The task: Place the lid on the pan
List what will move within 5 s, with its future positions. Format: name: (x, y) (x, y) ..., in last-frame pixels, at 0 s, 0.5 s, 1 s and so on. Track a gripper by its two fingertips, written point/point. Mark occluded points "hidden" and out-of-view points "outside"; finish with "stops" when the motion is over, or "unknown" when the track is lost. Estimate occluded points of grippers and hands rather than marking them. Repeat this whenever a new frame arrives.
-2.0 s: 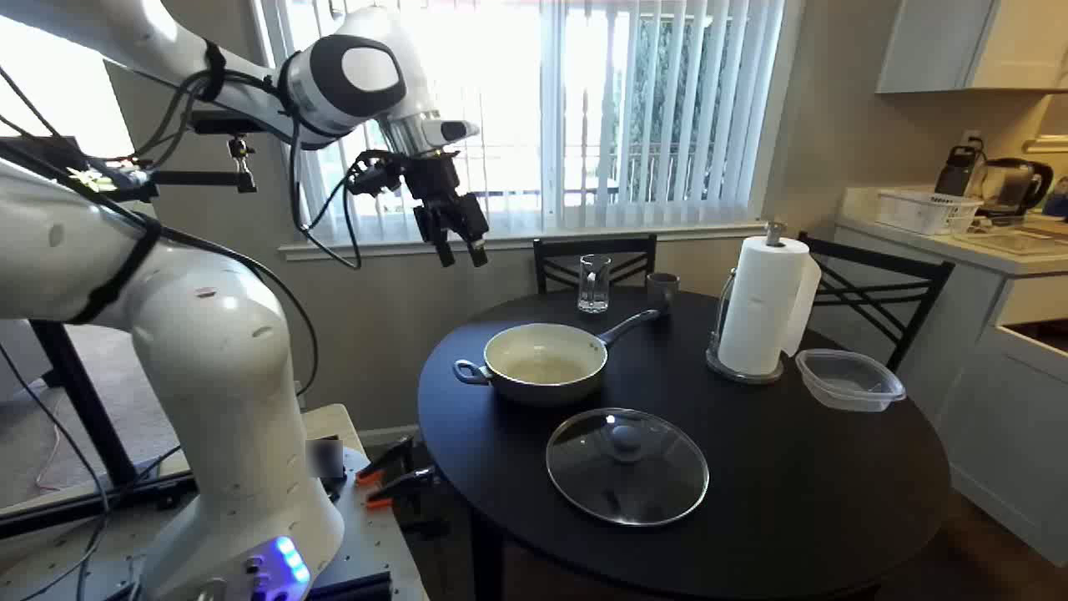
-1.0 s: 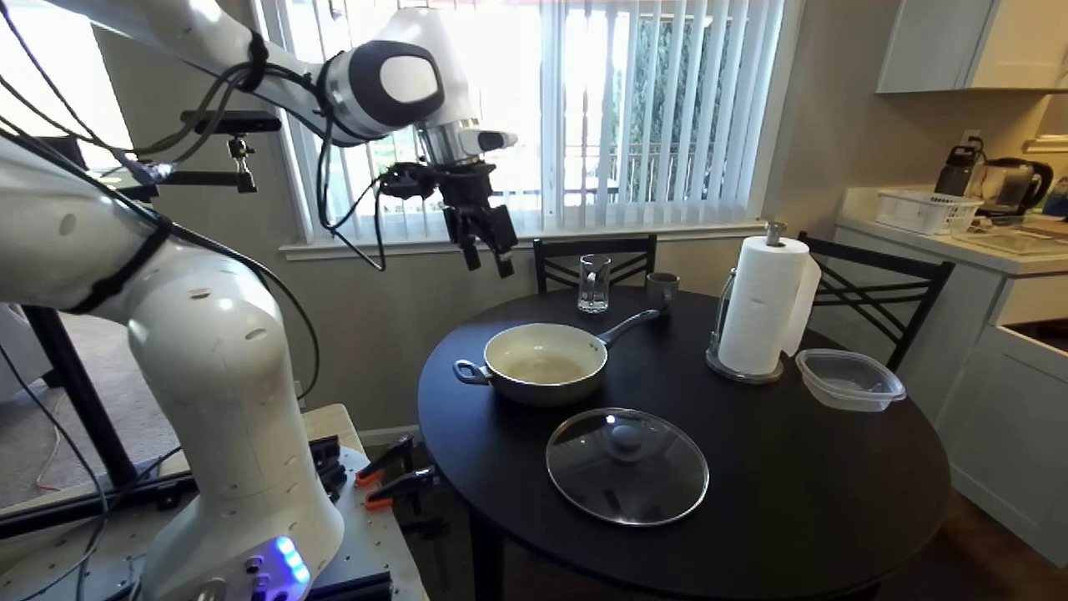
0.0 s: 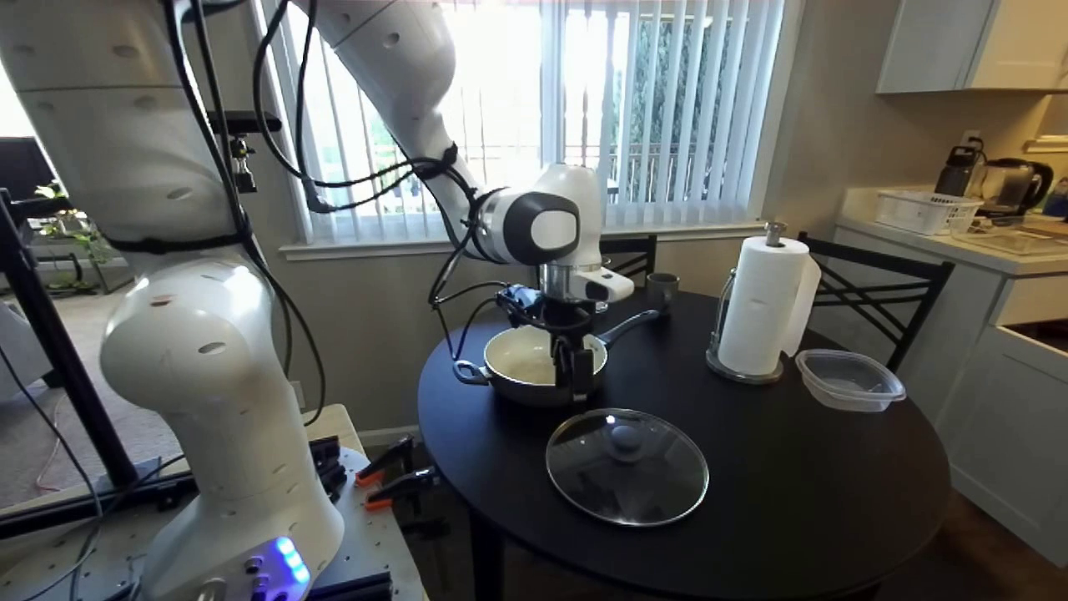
gripper: (577, 412)/(563, 388) (586, 437)/(579, 407) (580, 437)/(576, 407) (592, 448)/(595, 416) (621, 463)/(634, 430) (634, 464)/(648, 431) (645, 471)/(653, 436) (626, 465)/(630, 431) (612, 459)/(614, 425) stops

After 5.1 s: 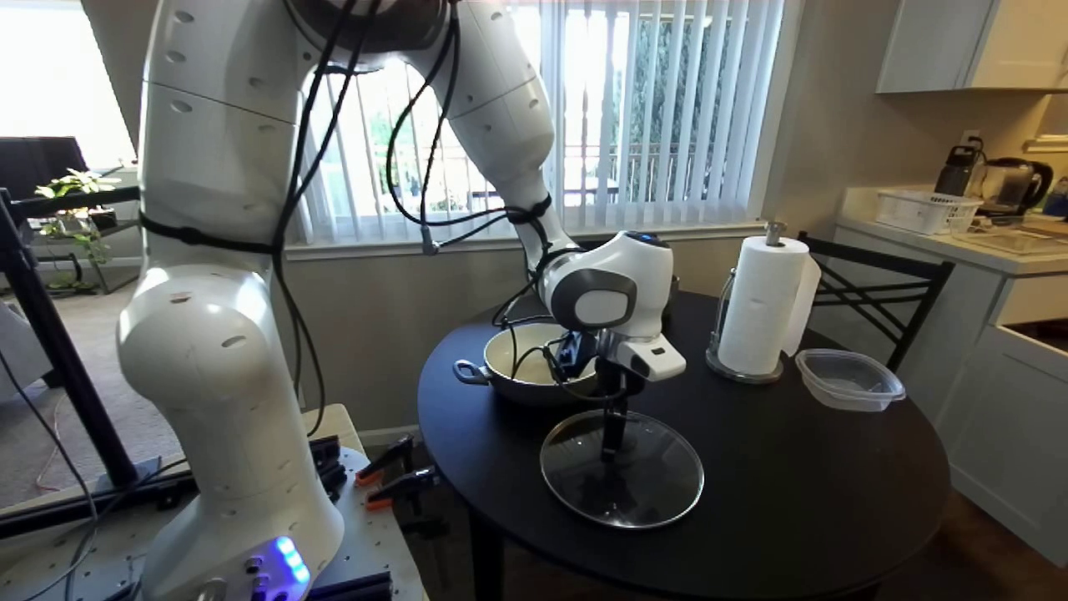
glass lid with knob: (621, 467) (623, 468) (627, 469) (629, 469) (629, 469) (634, 472) (651, 457) (662, 412) (640, 373) (597, 350) (564, 342)
gripper: (607, 460)/(610, 427) (609, 462)/(612, 434) (615, 458)/(617, 438) (618, 462)/(621, 434) (626, 464)/(629, 436) (632, 461)/(634, 440) (650, 451)/(651, 431) (668, 404)/(663, 387) (634, 349)/(624, 339) (596, 334)/(585, 326) (569, 332)/(559, 324)

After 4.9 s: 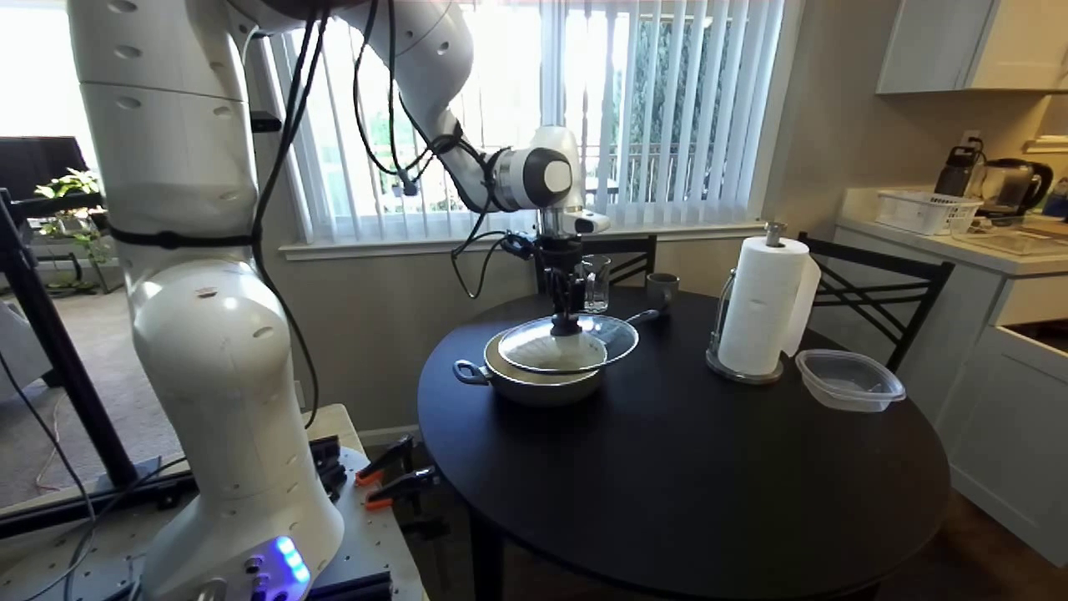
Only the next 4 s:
glass lid with knob: (567, 341) (547, 345) (541, 345) (541, 348) (542, 349) (545, 350) (550, 351) stops
gripper: (573, 330)/(562, 323) (553, 336)/(544, 326) (543, 338)/(535, 329) (545, 342)/(536, 332) (547, 340)/(539, 330) (550, 342)/(542, 331) (556, 342)/(549, 331) (563, 343)/(554, 333) (573, 344)/(558, 328)

